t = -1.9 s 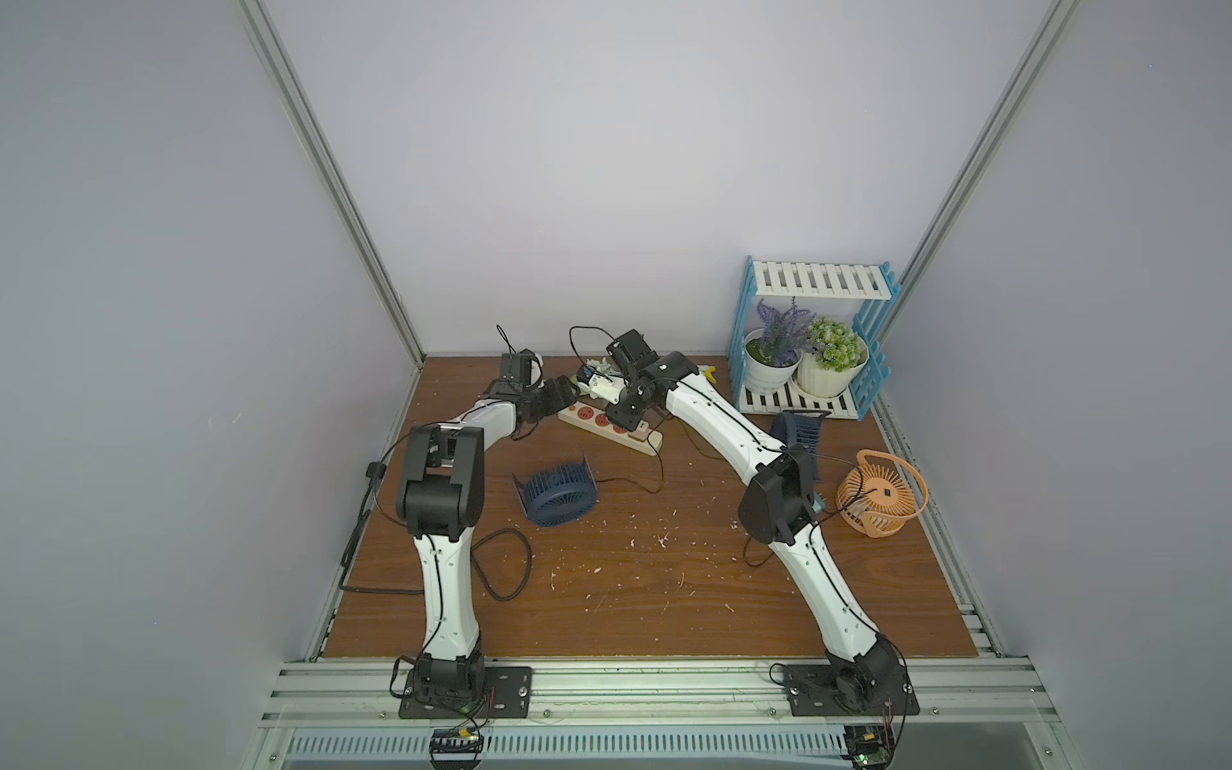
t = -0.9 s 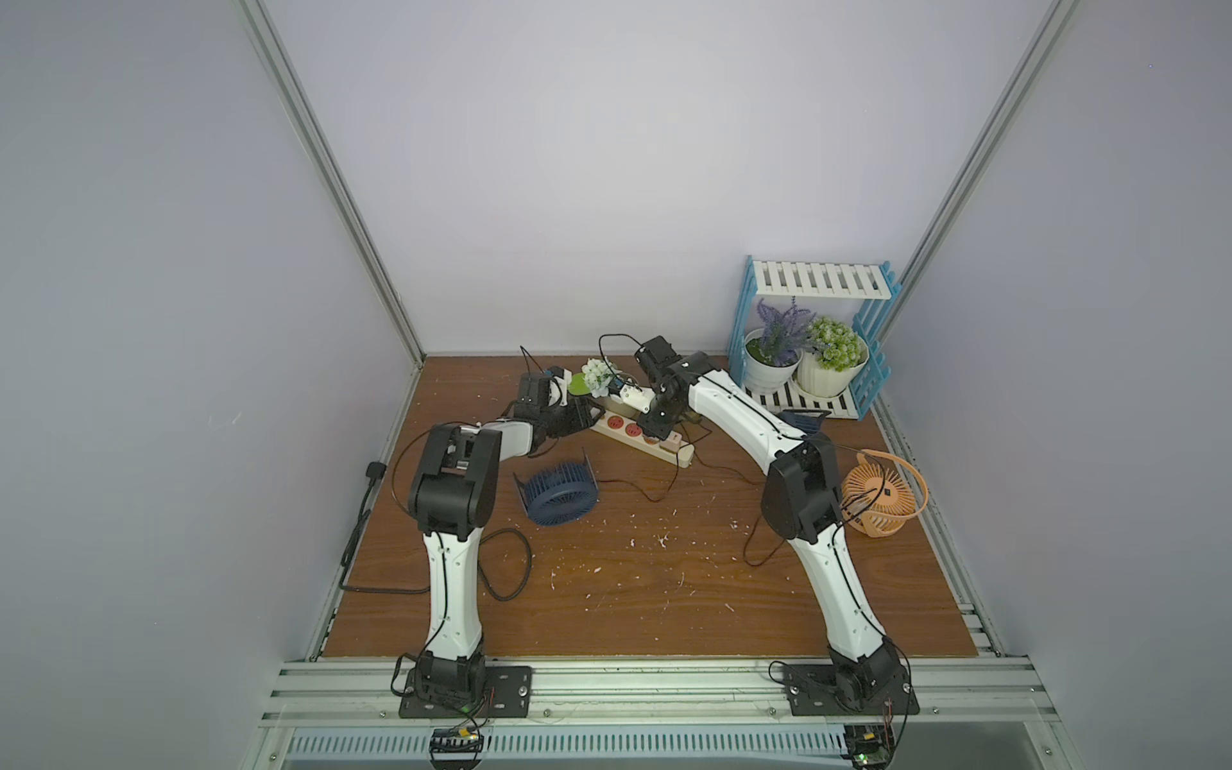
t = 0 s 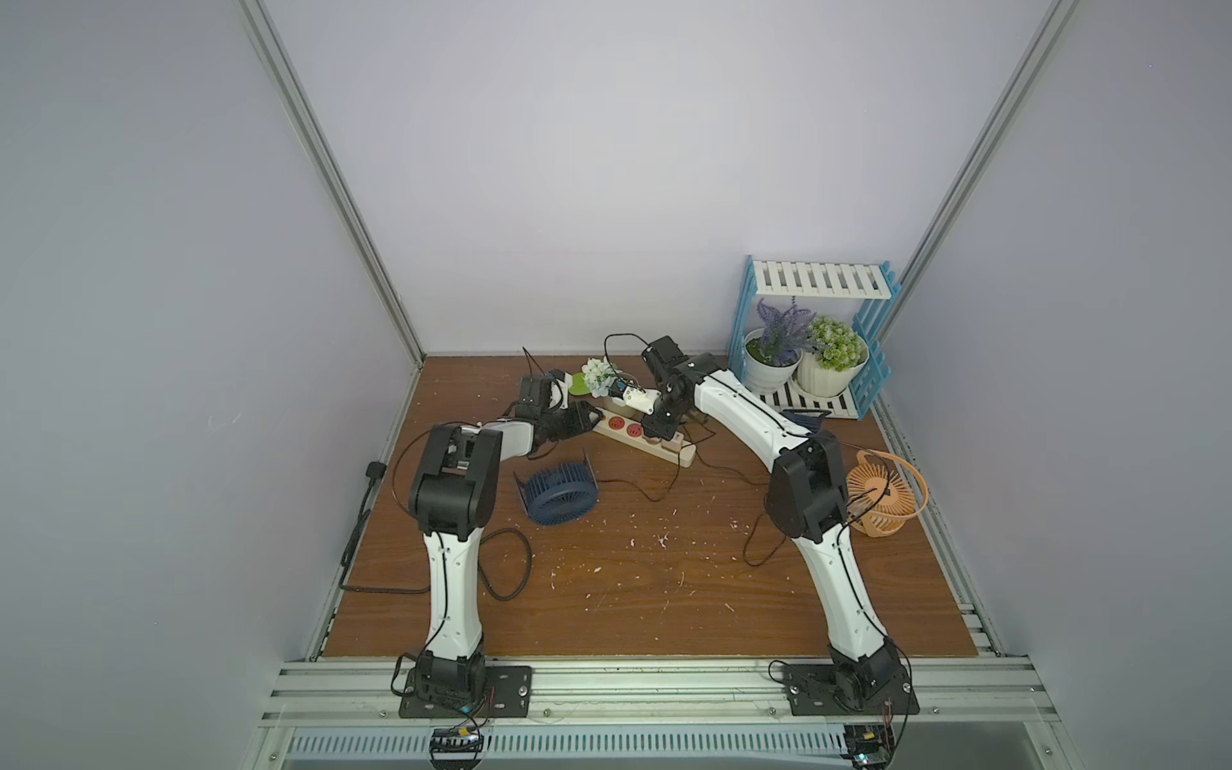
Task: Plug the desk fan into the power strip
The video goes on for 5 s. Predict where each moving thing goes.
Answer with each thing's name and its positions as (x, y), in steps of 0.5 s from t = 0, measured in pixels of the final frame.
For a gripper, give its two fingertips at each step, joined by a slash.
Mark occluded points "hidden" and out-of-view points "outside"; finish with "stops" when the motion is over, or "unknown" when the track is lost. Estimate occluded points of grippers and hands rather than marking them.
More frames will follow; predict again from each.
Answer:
left gripper: (603, 410)/(597, 424) (603, 410)/(597, 424) (603, 410)/(597, 424) (604, 410)/(598, 424) (603, 412)/(597, 425) (603, 412)/(597, 425) (608, 397)/(603, 410) (622, 398)/(616, 416) (641, 418)/(635, 431) stops
right gripper: (649, 431)/(664, 439) (650, 433)/(665, 440) (649, 432)/(665, 439) (650, 431)/(666, 439) (651, 431)/(666, 437) (651, 431)/(666, 437) (649, 429)/(664, 437) (641, 404)/(656, 418) (653, 414)/(668, 425) stops

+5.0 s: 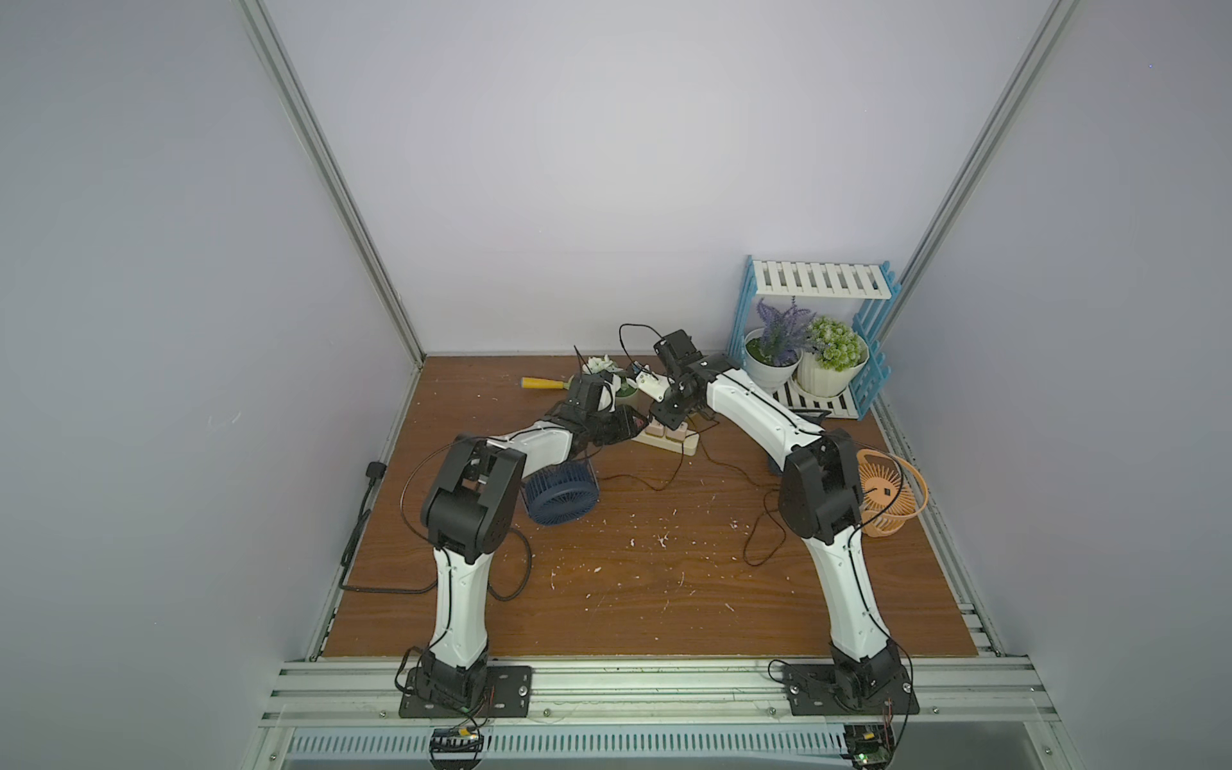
left gripper: (647, 418)/(641, 431) (647, 418)/(641, 431) (647, 418)/(641, 431) (647, 418)/(641, 431) (645, 420)/(641, 434) (639, 430)/(633, 446) (628, 445)/(621, 465) (618, 460)/(608, 483) stops
right gripper: (654, 420)/(670, 429) (655, 420)/(671, 430) (656, 421)/(671, 431) (656, 424)/(672, 433) (654, 425)/(669, 437) (680, 441)/(695, 455) (726, 468)/(739, 482) (772, 495)/(783, 508) (774, 499)/(787, 512) (776, 497)/(789, 510) (810, 501)/(822, 516)

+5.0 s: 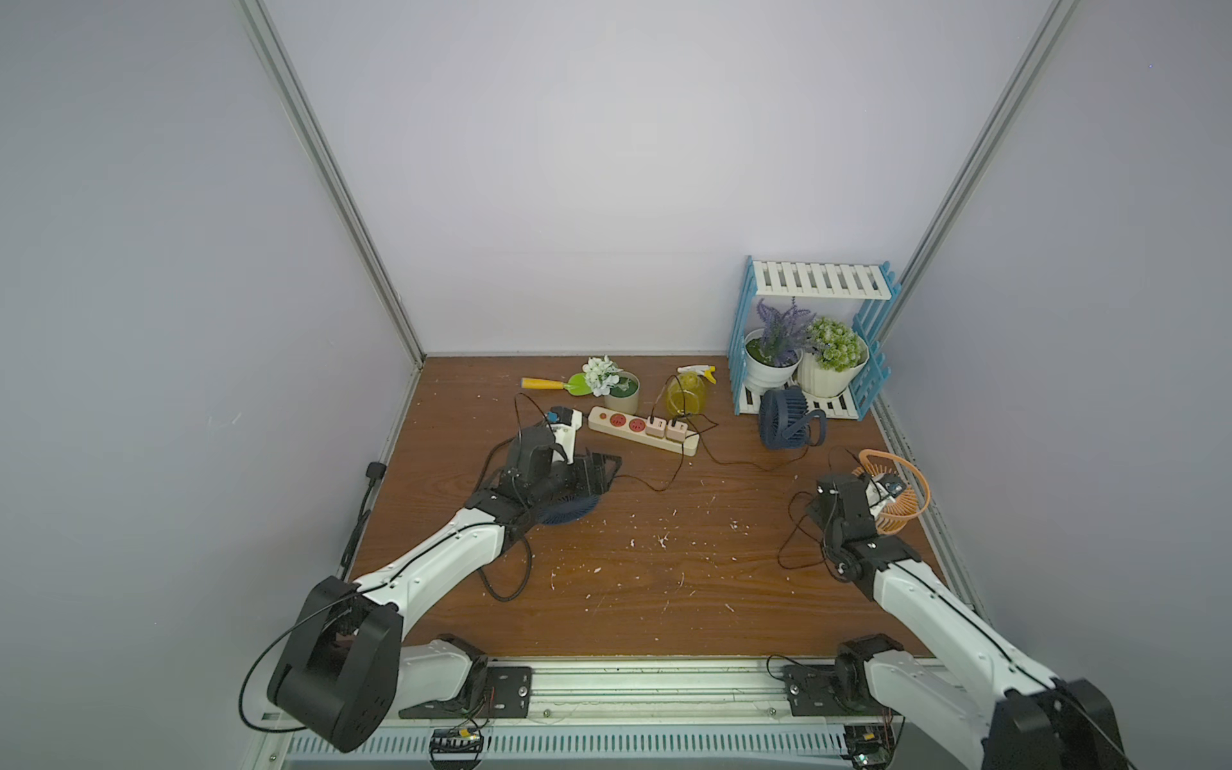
teal plug adapter: hidden hidden (694, 427) (671, 452) (664, 455) (654, 447) (645, 431) (653, 433) (664, 443) hidden hidden
left gripper: (622, 458)/(612, 481) (639, 450)/(633, 467) (654, 443)/(651, 455) (662, 445)/(656, 457) (665, 445)/(662, 459) (653, 437)/(650, 452) (641, 422)/(639, 437) (651, 425)/(647, 441) (662, 429)/(656, 443) (641, 424)/(635, 438) (620, 418)/(613, 432)
right gripper: (810, 501)/(822, 516) (753, 463)/(764, 465) (693, 441)/(704, 430) (671, 460)/(678, 446) (667, 467)/(674, 451) (672, 475)/(685, 456) (666, 485)/(681, 470) (664, 445)/(668, 433) (666, 443)/(668, 431) (651, 436)/(656, 429) (635, 429)/(645, 427)

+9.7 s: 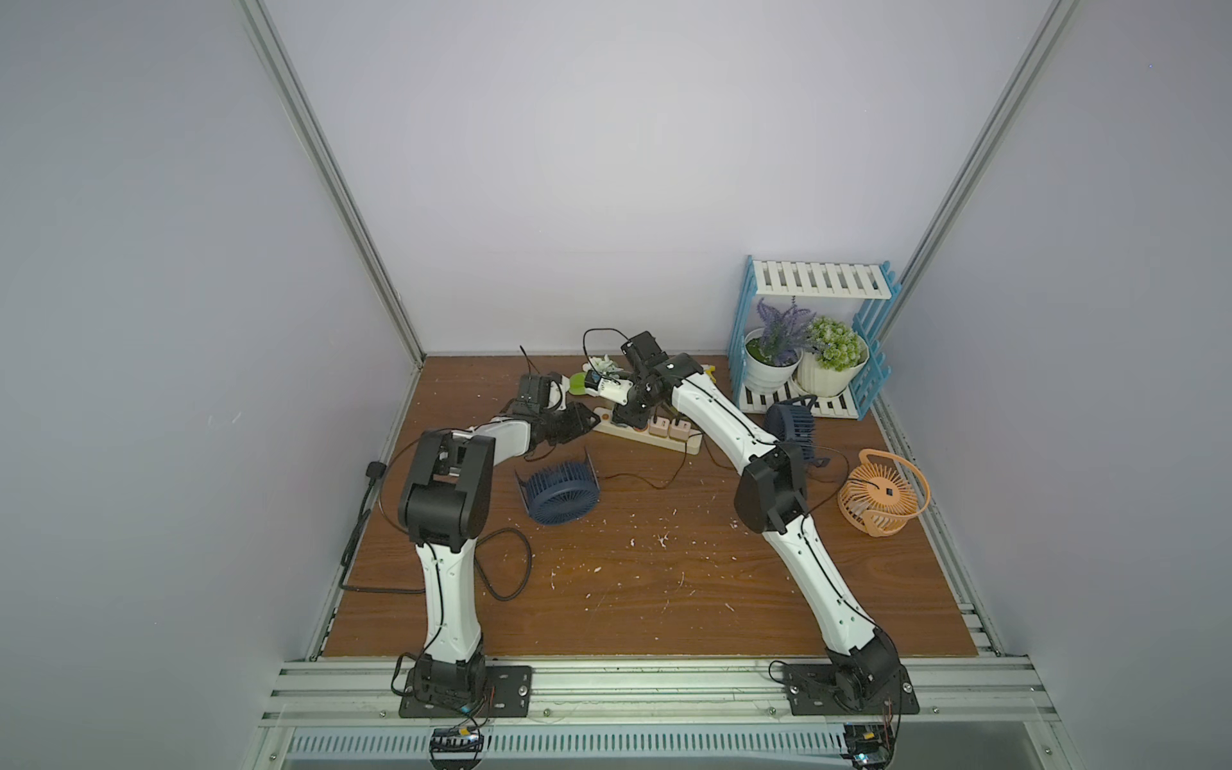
cream power strip with red sockets: (649, 429) (658, 434) (667, 440) (676, 445) stops
left gripper: (601, 414)/(595, 427) (608, 415)/(602, 429) (615, 416)/(609, 430) (622, 418)/(616, 431) (623, 417)/(617, 430) (623, 416)/(618, 429) (629, 412)/(622, 426) (639, 409)/(631, 422) stops
right gripper: (616, 420)/(629, 427) (624, 422)/(638, 429) (633, 424)/(646, 430) (641, 425)/(654, 431) (643, 424)/(656, 429) (644, 422)/(658, 428) (647, 414)/(663, 423) stops

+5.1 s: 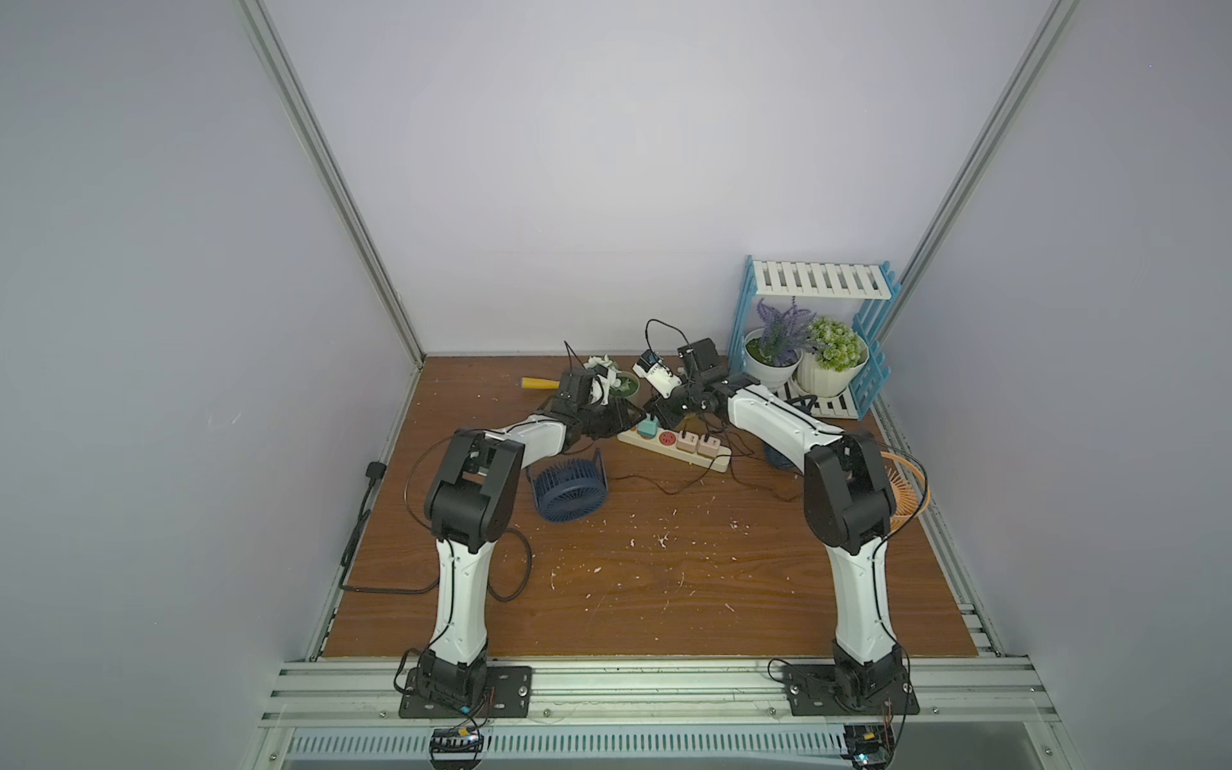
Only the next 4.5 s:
left gripper: (643, 412)/(637, 425) (645, 416)/(637, 429) (645, 417)/(638, 430) (645, 418)/(639, 431) (645, 416)/(639, 430) (643, 417)/(639, 431) (629, 402)/(624, 422) (559, 440)/(563, 465) (521, 477)/(529, 504) (535, 479)/(538, 506)
right gripper: (647, 410)/(662, 424) (645, 414)/(660, 429) (644, 415)/(658, 431) (643, 416)/(657, 433) (643, 416)/(656, 433) (646, 431)/(661, 449) (688, 438)/(707, 462) (748, 460)/(758, 482) (788, 475)/(789, 495) (782, 477)/(782, 496)

